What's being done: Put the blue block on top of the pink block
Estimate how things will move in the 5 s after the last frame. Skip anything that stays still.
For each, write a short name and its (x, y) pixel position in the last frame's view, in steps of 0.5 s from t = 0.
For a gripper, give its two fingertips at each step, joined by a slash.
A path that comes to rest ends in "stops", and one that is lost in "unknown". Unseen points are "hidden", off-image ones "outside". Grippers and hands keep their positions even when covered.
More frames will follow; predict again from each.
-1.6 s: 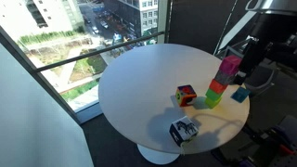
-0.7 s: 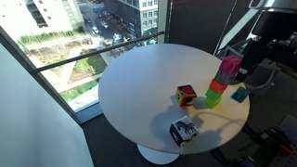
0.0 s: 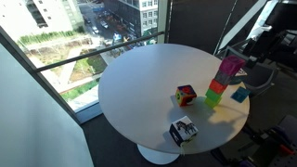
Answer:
gripper: (259, 63)/(249, 68) (270, 55)/(257, 59) (271, 52)/(257, 55) (270, 54)/(256, 58) (271, 55)/(257, 60) (269, 60)/(255, 65) (265, 69)/(252, 74) (261, 76)/(251, 81) (258, 76)/(251, 83) (258, 76)/(251, 83) (253, 80)/(247, 88)

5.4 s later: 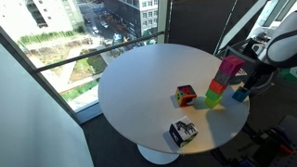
blue translucent block: (240, 95) (240, 94) (240, 94) (241, 92) (244, 86) (246, 79) (247, 71) (249, 65) (249, 64) (251, 61) (252, 53)
gripper: (250, 83)/(243, 91) (248, 87)/(241, 95) (246, 91)/(241, 97) (246, 89)/(242, 94) (251, 83)/(246, 87) (253, 75)/(249, 80) (255, 67)/(251, 72) (257, 62)/(253, 67) (257, 62)/(253, 67) (257, 62)/(253, 66) (259, 51)/(254, 56)

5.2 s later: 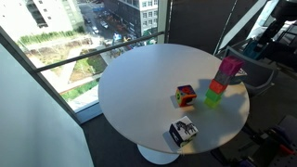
blue translucent block: (253, 49) (257, 43) (260, 43) (257, 46) (254, 49) (252, 51) (249, 53) (247, 53) (245, 53) (241, 52) (240, 53)
gripper: (261, 47)/(256, 51) (265, 38)/(261, 43) (268, 38)/(265, 43) (266, 42)/(263, 47) (262, 44)/(258, 50) (259, 46)/(254, 52) (257, 49)/(251, 54) (256, 49)/(249, 54) (254, 48)/(247, 53) (251, 48)/(243, 53) (248, 49)/(240, 54)

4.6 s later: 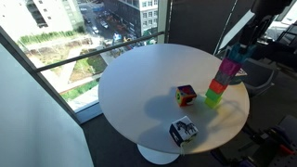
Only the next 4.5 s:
gripper: (250, 48)/(242, 53) (248, 49)/(240, 54) (249, 47)/(238, 53) (252, 42)/(238, 50) (252, 39)/(238, 45) (252, 37)/(239, 42) (260, 30)/(247, 36) (279, 25)/(268, 32) outside/(289, 30) outside

